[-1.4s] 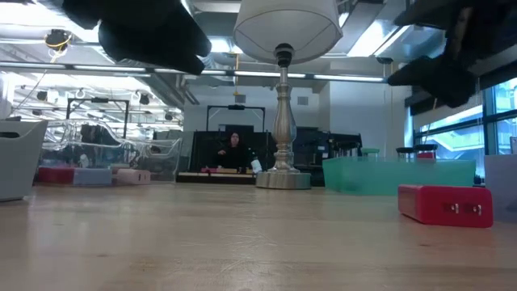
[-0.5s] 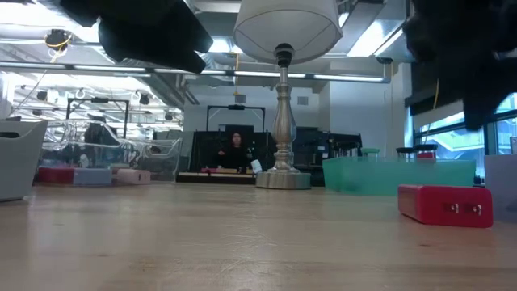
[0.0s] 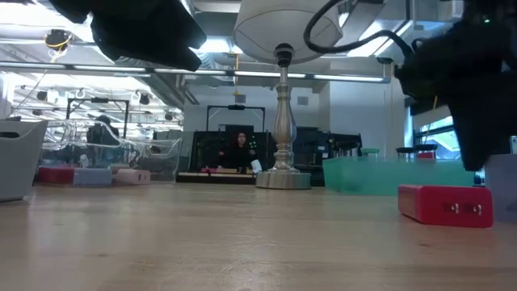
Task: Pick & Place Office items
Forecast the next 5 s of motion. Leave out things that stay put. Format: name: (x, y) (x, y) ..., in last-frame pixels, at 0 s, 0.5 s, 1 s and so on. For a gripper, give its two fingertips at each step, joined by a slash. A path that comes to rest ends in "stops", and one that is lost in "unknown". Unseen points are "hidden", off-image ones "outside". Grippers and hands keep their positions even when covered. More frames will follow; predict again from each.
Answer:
lavender wall charger: (511, 188) (485, 164) (460, 140) (410, 122) (295, 140) (251, 166) (233, 174) (224, 178) stops
robot's left gripper: (199, 66)/(203, 45) (199, 66)/(203, 45) (198, 67)/(202, 46) (199, 66)/(204, 45) (187, 37)/(187, 4) (178, 28)/outside (177, 28)/outside (177, 29)/outside (174, 28)/outside (169, 27)/outside (170, 28)/outside
robot's right gripper: (471, 172)/(496, 180) (515, 176)/outside outside (389, 97)/(393, 103) (285, 134)/(291, 134) (242, 153)/(250, 154) (227, 162)/(237, 163) (213, 161)/(227, 162) (305, 80)/(300, 88) (443, 8)/(391, 38) outside/(433, 113)

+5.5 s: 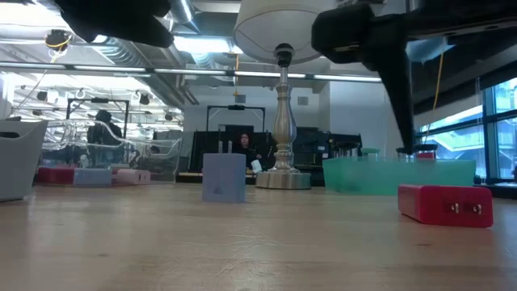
red wall charger: (444, 205) (444, 205) (420, 201) (410, 200) (411, 200) (417, 200) (406, 193) (342, 179) (269, 166) (196, 153) (191, 162)
robot's left gripper: (171, 41)/(167, 12) (175, 42)/(178, 25) (187, 52)/(195, 39) (196, 67)/(205, 56) (198, 68)/(207, 58) (198, 68)/(207, 58) (197, 68)/(206, 58) (194, 74)/(203, 61) (187, 74)/(194, 60) (181, 69)/(187, 54) (181, 68)/(187, 53)
robot's right gripper: outside/(408, 153) outside/(408, 162) (462, 195)/(386, 180) (466, 181)/(382, 164) (443, 194)/(376, 183) (431, 213)/(372, 205) (423, 212)/(380, 197) (309, 175)/(303, 171) (208, 134)/(221, 143) (186, 158)/(202, 165) (179, 174)/(196, 179)

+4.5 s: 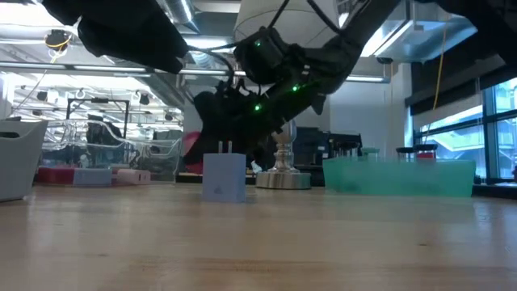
red wall charger: (196, 153) (191, 162) (186, 171) (184, 175) stops
flat red plastic case: hidden hidden hidden hidden hidden hidden hidden hidden (448, 157) (302, 177) (203, 205)
robot's left gripper: (181, 69)/(187, 54) (181, 68)/(187, 53) (181, 68)/(187, 53) (173, 67)/(177, 48) (161, 63)/(166, 36) (160, 63)/(165, 35) (162, 62)/(165, 37) (166, 64)/(170, 41) (168, 62)/(172, 40) (175, 53)/(183, 34) (176, 52)/(183, 34)
robot's right gripper: (186, 158)/(202, 165) (179, 174)/(196, 179) (172, 158)/(196, 168) (248, 106)/(257, 116) (381, 13)/(358, 57) outside outside outside outside (189, 136)/(203, 148) (177, 189)/(193, 190)

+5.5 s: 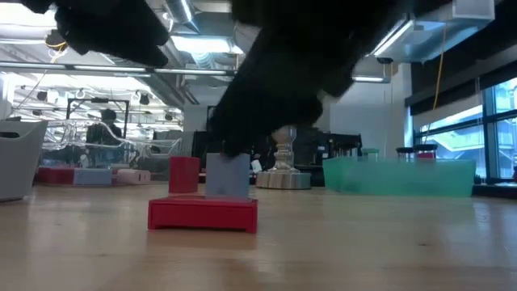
flat red plastic case: (203, 214) (203, 214) (203, 214) (202, 202) (175, 141) (71, 2) hidden hidden hidden hidden hidden
robot's left gripper: (167, 64)/(169, 42) (198, 99)/(188, 74) (227, 193)/(221, 203) (216, 221)/(208, 236) (222, 143)/(227, 127) (25, 20)/outside outside outside outside outside outside
robot's right gripper: (213, 131)/(225, 151) (355, 20)/(336, 58) (400, 12)/(368, 51) (393, 15)/(364, 51) (423, 34)/(391, 65) outside/(476, 88) outside/(493, 85) outside/(502, 87) outside outside outside

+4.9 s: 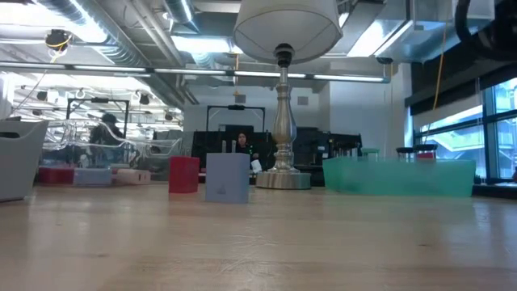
lavender wall charger: hidden hidden hidden hidden hidden (254, 97) (238, 121) (238, 147) (236, 167) (234, 175) (234, 175)
robot's left gripper: outside outside outside (25, 15)/outside (92, 27)/(94, 3) (93, 29)/(93, 5) (72, 54)/(69, 34) (91, 55)/(90, 37) (93, 56)/(93, 38) (94, 56)/(92, 39) (107, 50)/(108, 33)
robot's right gripper: outside outside outside outside (299, 87)/(303, 92) (224, 87)/(234, 92) (226, 105)/(236, 110) (228, 129)/(237, 134) (225, 150)/(234, 154) (223, 148)/(236, 153) (219, 119)/(236, 129)

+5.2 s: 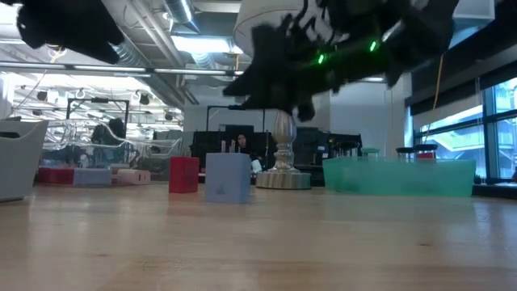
red wall charger: (184, 175) (184, 175) (184, 175) (184, 175) (185, 172) (186, 164) (166, 110) (137, 97) (112, 116) (107, 133) (108, 137)
robot's left gripper: (118, 60)/(122, 43) (159, 129)/(182, 126) (164, 163)/(189, 163) (168, 163)/(192, 164) (176, 169)/(198, 174) (182, 165)/(193, 168) (171, 89)/(181, 88) (125, 89)/(137, 90) (111, 107)/(122, 111) (109, 125)/(119, 131) (107, 124)/(119, 133)
robot's right gripper: (224, 92)/(242, 105) (264, 15)/(273, 45) (277, 12)/(282, 44) (277, 13)/(282, 44) (277, 13)/(282, 44) (279, 16)/(283, 46) (285, 36)/(293, 53) (292, 31)/(297, 43) (301, 13)/(295, 35) stops

